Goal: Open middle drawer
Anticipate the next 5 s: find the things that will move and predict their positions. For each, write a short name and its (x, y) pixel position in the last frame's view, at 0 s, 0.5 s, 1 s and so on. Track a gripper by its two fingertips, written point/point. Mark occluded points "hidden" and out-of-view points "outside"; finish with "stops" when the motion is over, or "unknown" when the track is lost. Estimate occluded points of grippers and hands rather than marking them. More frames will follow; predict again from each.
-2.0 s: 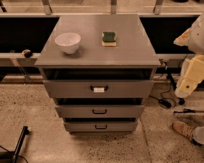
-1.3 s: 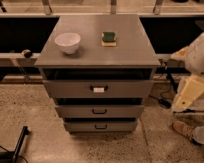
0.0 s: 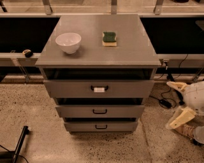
robot gripper: (167, 83)/(167, 128) (165, 90)/(169, 133) (162, 92)/(168, 134) (149, 97)/(154, 138) (142, 99)/(148, 138) (136, 101)/(144, 138) (129, 105)/(139, 138) (126, 104)/(135, 136) (126, 101)/(133, 132) (126, 99)/(131, 129) (126, 99)/(130, 129)

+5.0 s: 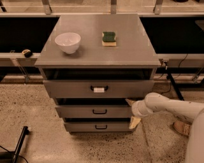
grey drawer with black handle: (99, 108) (99, 108) (99, 108) (99, 108) (99, 108) (99, 108) (99, 108) (99, 108) (99, 110) (99, 112) (99, 114)
robot gripper: (126, 99)/(130, 129) (125, 102)/(128, 127) (123, 105)/(125, 122) (122, 105)/(124, 122) (122, 104)/(126, 127) (123, 102)/(127, 130) (123, 101)/(126, 130) (122, 103)/(124, 124) (122, 107)/(123, 123) (121, 111)/(123, 126) (120, 114)/(122, 132)

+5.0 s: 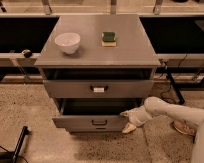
grey drawer with black handle: (99, 114) (99, 116) (99, 119) (99, 119) (99, 119) (99, 119) (99, 119) (99, 120) (99, 120) (99, 122) (99, 124)
robot gripper: (120, 114)/(122, 132) (120, 118)/(123, 139) (120, 123)/(124, 142) (120, 119)/(123, 133) (120, 118)/(121, 126) (119, 119)/(119, 121) (117, 119)/(117, 121) (114, 122)/(114, 124) (113, 125)/(114, 127) (112, 128)/(113, 130) (112, 131)/(113, 134)

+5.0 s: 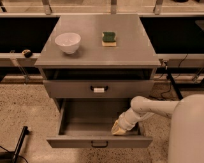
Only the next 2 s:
grey drawer with black handle: (99, 124) (99, 127) (99, 128) (99, 129) (99, 130)
robot gripper: (112, 131)/(113, 134) (112, 137)/(113, 140) (113, 140)/(114, 142) (115, 140)/(116, 143) (117, 141)/(117, 143)

